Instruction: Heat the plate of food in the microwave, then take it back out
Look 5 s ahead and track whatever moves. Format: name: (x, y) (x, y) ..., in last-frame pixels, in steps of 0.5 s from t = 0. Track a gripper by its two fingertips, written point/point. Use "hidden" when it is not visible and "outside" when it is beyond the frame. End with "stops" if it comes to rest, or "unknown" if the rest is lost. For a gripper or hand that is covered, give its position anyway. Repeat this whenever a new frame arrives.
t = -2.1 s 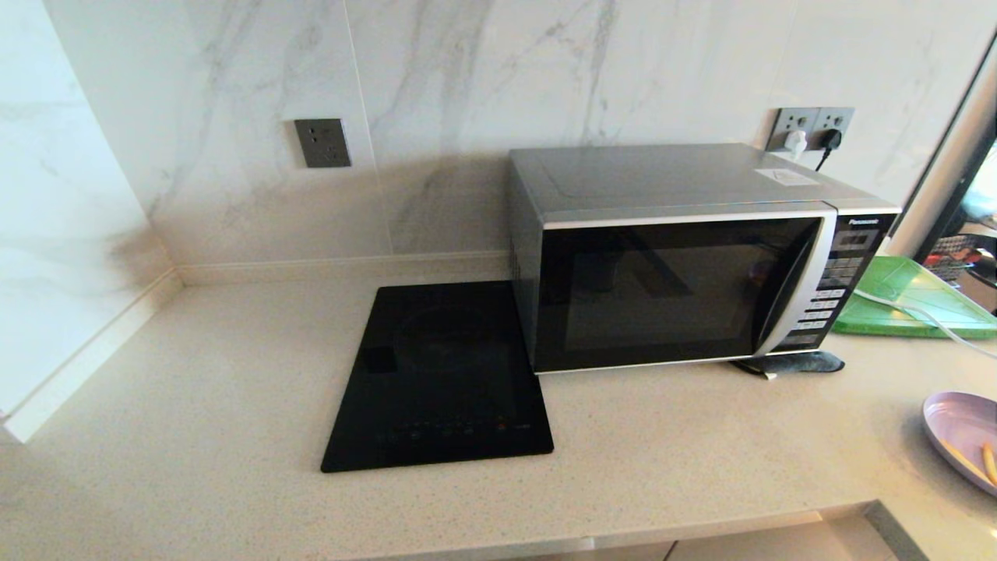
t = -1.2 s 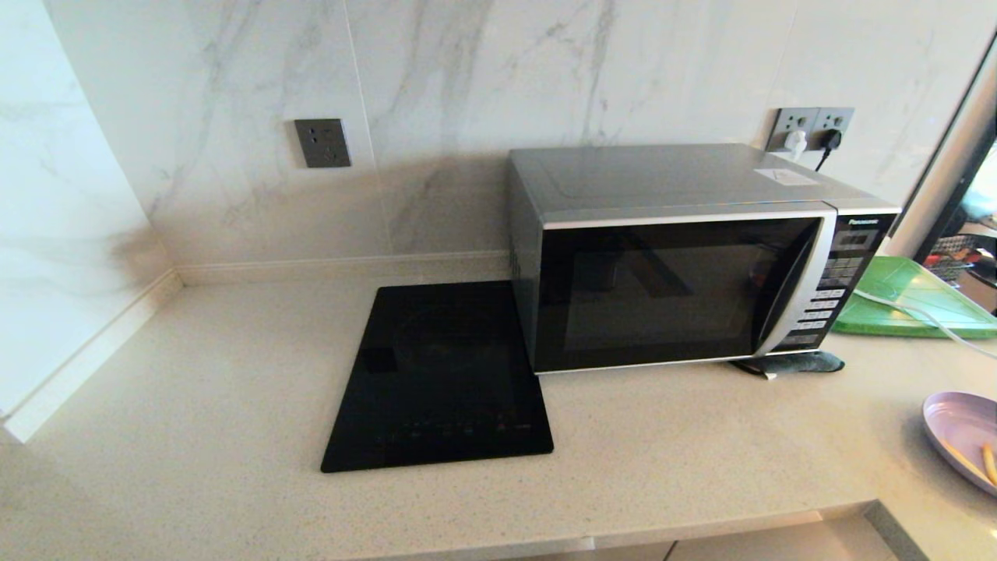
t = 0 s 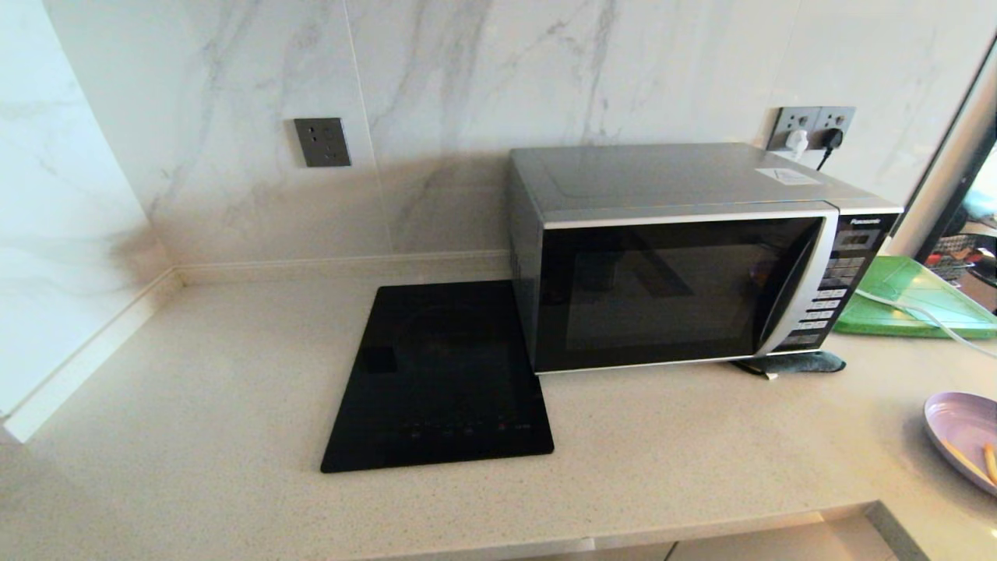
robot's right gripper: outside outside outside outside outside (885, 316)/(979, 344) (800, 296)/(884, 324) (773, 282)/(853, 296) (790, 264)/(870, 269) (784, 262)/(856, 276) (789, 288)/(864, 301)

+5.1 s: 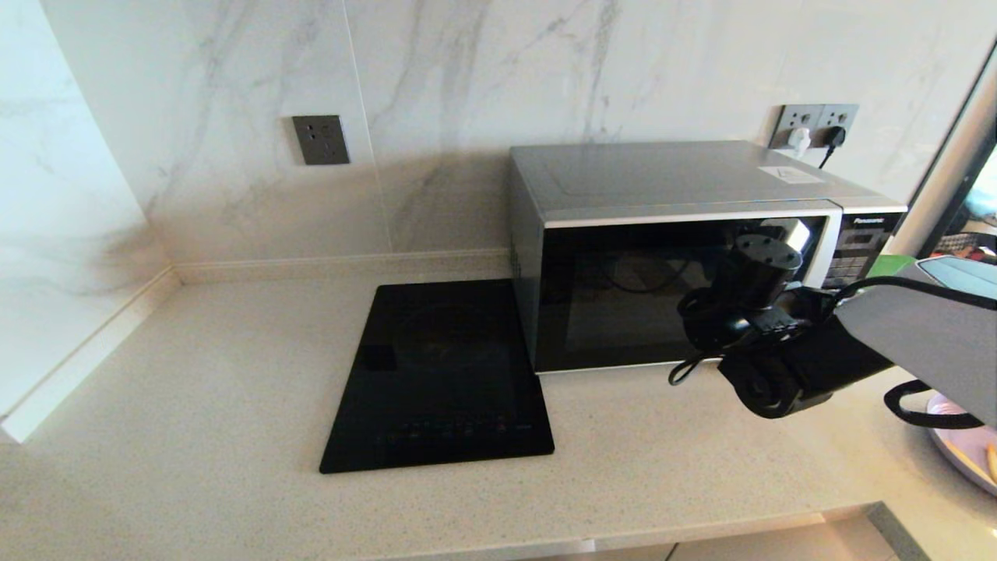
robot's right gripper: (791, 289)/(867, 303) (792, 296)/(868, 312) (779, 295)/(851, 311) (776, 296)/(846, 312) (776, 294)/(847, 312) (776, 295)/(847, 312) (777, 299)/(844, 316) (794, 306)/(822, 313) (809, 309)/(811, 310) (806, 303)/(808, 303) (793, 300)/(823, 309)

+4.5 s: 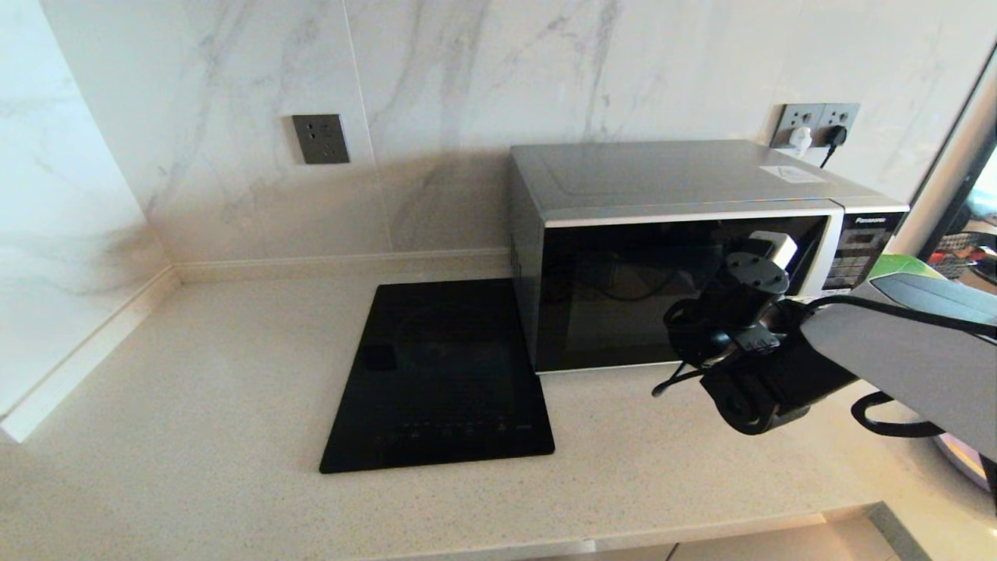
robot's right gripper: (806, 303)/(808, 304) (791, 300)/(825, 309) (778, 299)/(838, 315) (782, 301)/(847, 320) (787, 298)/(853, 316) (801, 297)/(840, 308) (805, 302)/(839, 311) (809, 302)/(844, 312) (823, 304)/(847, 311) (826, 305)/(843, 309) (808, 304)/(811, 305)

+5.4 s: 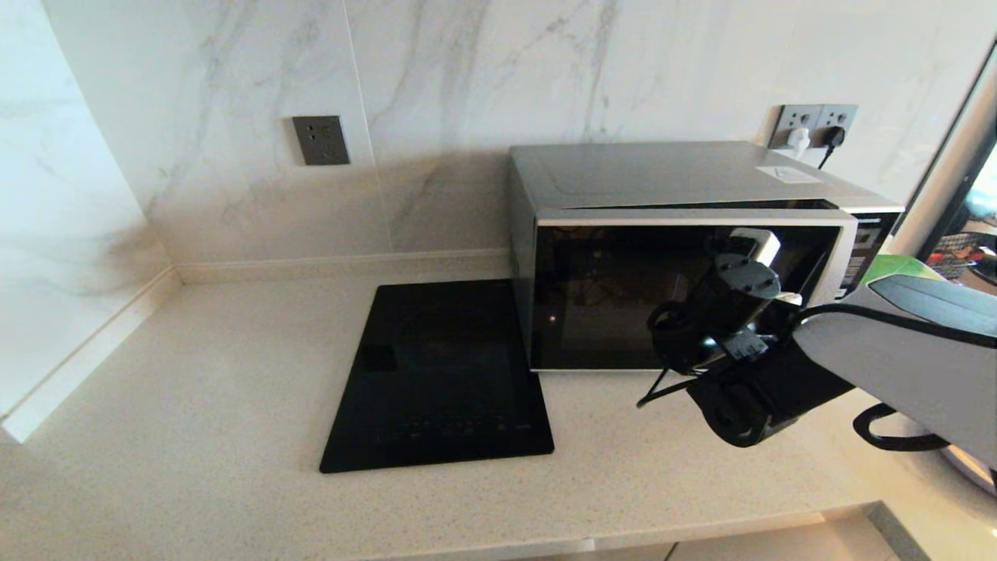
robot's right gripper: (791, 300)/(793, 300) (811, 263)/(814, 263) outside outside outside outside (963, 121)/(966, 120) (928, 112)/(930, 114) (890, 143)/(892, 144) (847, 159)/(849, 159) (819, 191)/(822, 191)

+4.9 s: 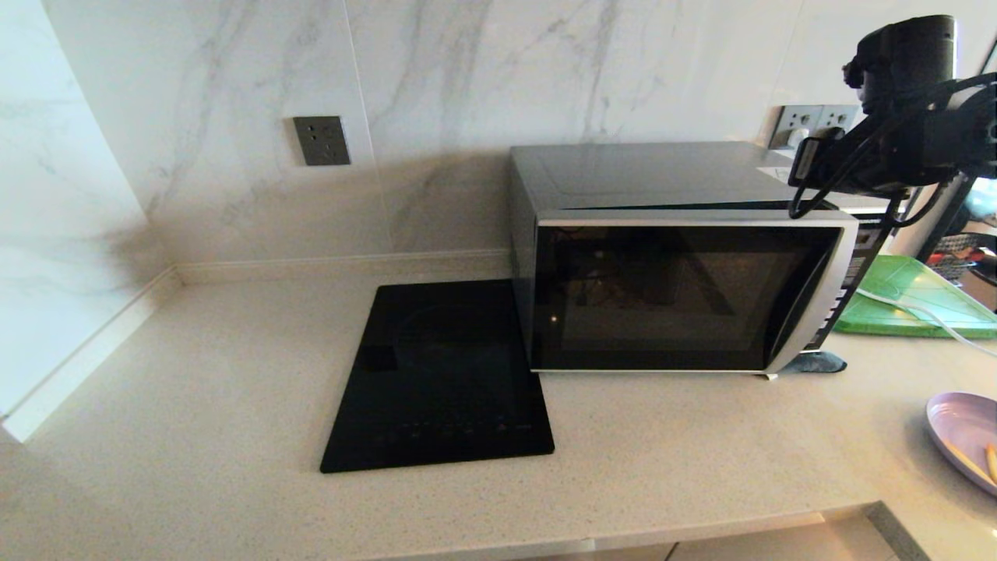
microwave door: (685, 295) (686, 295) (695, 301) (724, 325) (735, 366) (713, 400) (682, 413) (664, 417) (652, 417) (643, 418) (643, 418)
robot's right gripper: (822, 181)/(824, 182) (820, 210)/(822, 210) (833, 229)/(836, 230) (845, 253)/(848, 253) (846, 269)/(849, 269) (813, 337)/(815, 337) (809, 363)/(811, 363) (795, 383)/(798, 382) (853, 339)/(855, 339) outside outside

